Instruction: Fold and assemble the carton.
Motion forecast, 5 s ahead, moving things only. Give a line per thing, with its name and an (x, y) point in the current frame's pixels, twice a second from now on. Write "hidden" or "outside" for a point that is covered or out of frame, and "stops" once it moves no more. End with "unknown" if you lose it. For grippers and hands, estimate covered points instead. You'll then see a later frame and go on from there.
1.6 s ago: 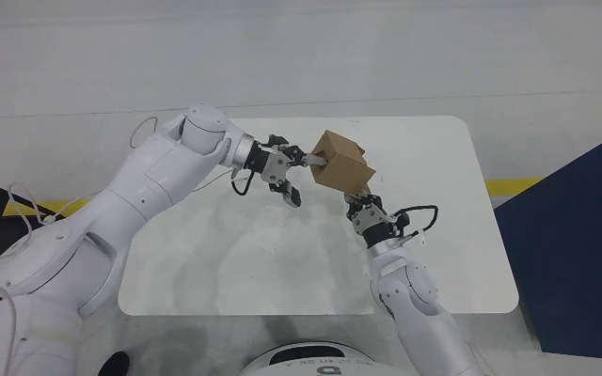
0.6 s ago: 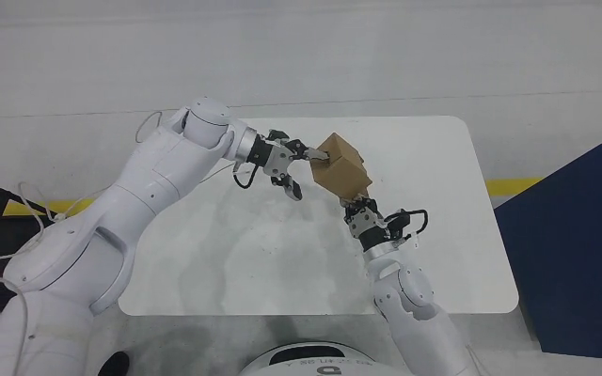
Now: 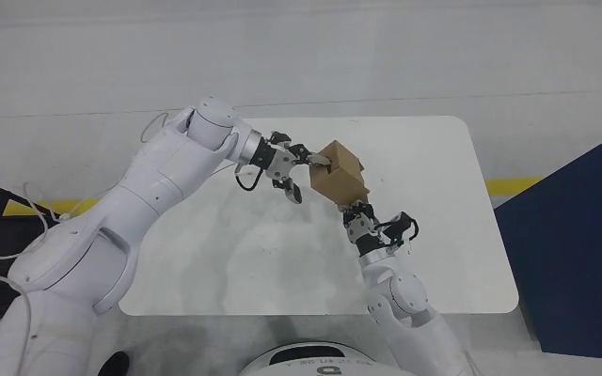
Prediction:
brown cardboard carton: (338, 173) (327, 180) (316, 189) (306, 210) (307, 210) (307, 210) (308, 211) (308, 211) (301, 204) (294, 198) (292, 196)
robot's left gripper: (312, 177) (280, 149) (263, 157) (256, 164) (277, 186) (284, 206) (288, 201) (265, 190) (263, 197) (267, 200) (252, 189)
robot's right gripper: (349, 198) (361, 195) (339, 192) (334, 192) (361, 211) (363, 226) (347, 236) (318, 234) (310, 223) (306, 216) (312, 207)

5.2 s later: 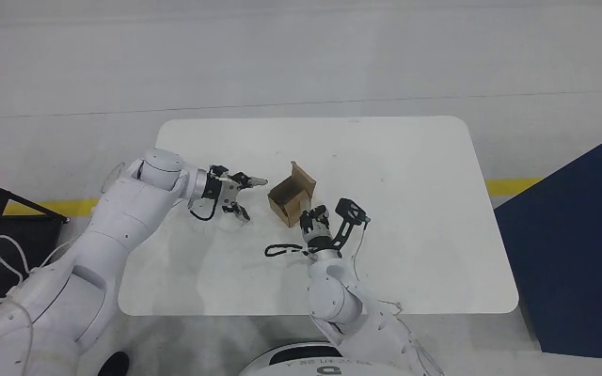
brown cardboard carton: (292, 196) (299, 199) (296, 201) (292, 202) (294, 202) (297, 201) (300, 200) (302, 196) stops
robot's left gripper: (255, 197) (272, 209) (271, 204) (253, 191) (244, 184) (269, 181) (285, 191) (292, 198) (295, 188) (269, 186) (276, 169)
robot's right gripper: (310, 207) (310, 206) (310, 210) (309, 207) (328, 208) (341, 203) (358, 205) (354, 200) (356, 197) (345, 198) (324, 216)

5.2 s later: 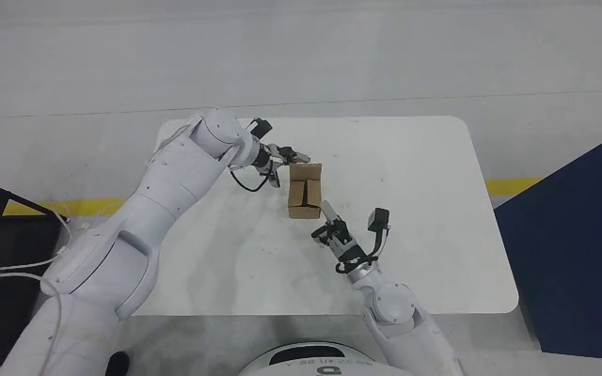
brown cardboard carton: (305, 193) (304, 205) (305, 207) (305, 207) (307, 209) (307, 209) (310, 207) (313, 205) (312, 202) (306, 199) (292, 202)
robot's left gripper: (292, 168) (296, 194) (297, 203) (296, 204) (298, 206) (299, 208) (300, 209) (299, 210) (291, 181) (269, 175) (266, 189)
robot's right gripper: (322, 217) (326, 214) (351, 200) (325, 215) (307, 225) (324, 211) (316, 219) (337, 217) (337, 221) (301, 201) (284, 228)

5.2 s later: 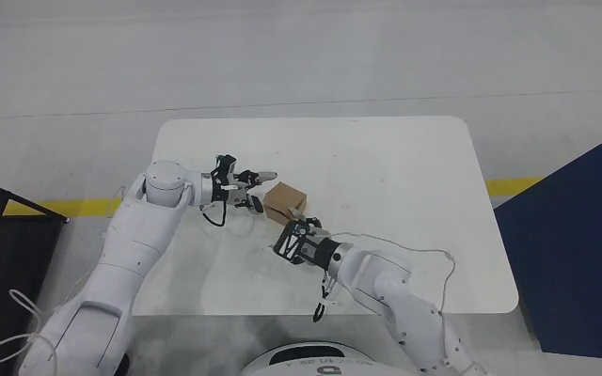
brown cardboard carton: (285, 204) (286, 205) (295, 206) (309, 204) (310, 205) (313, 207) (316, 210) (322, 214) (323, 215) stops
robot's left gripper: (265, 190) (267, 192) (283, 200) (298, 195) (290, 179) (298, 170) (309, 168) (334, 173) (308, 143) (296, 167) (289, 149)
robot's right gripper: (284, 230) (304, 194) (307, 197) (342, 207) (322, 223) (322, 221) (318, 232) (323, 253) (369, 213) (352, 208) (353, 208)

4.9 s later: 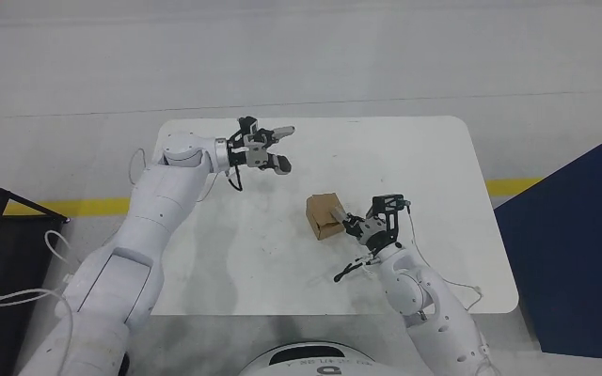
robot's left gripper: (287, 147) (264, 184) (278, 217) (291, 215) (297, 213) (300, 212) (299, 211) (292, 203) (295, 211) (296, 207) (289, 198)
robot's right gripper: (353, 208) (346, 205) (345, 206) (344, 209) (344, 209) (342, 210) (341, 211) (341, 211) (343, 211) (345, 209) (350, 204)

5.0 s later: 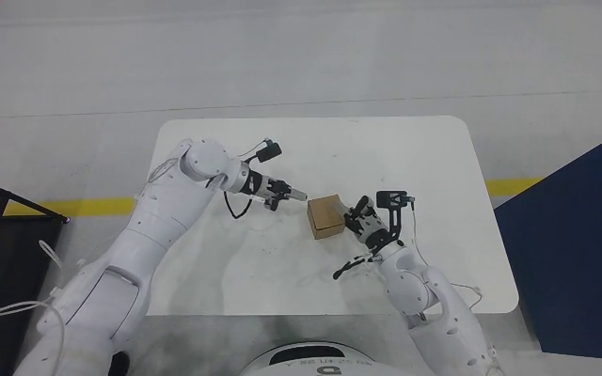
brown cardboard carton: (326, 217) (326, 217) (326, 217) (325, 213) (324, 211) (325, 216) (328, 215) (331, 213) (333, 212) (335, 209) (337, 208)
robot's left gripper: (289, 198) (284, 196) (298, 178) (302, 174) (301, 167) (315, 185) (309, 180) (284, 155) stops
robot's right gripper: (350, 204) (356, 207) (339, 235) (338, 234) (347, 226) (352, 234) (344, 235) (299, 255) (321, 235) (322, 229) (347, 200)

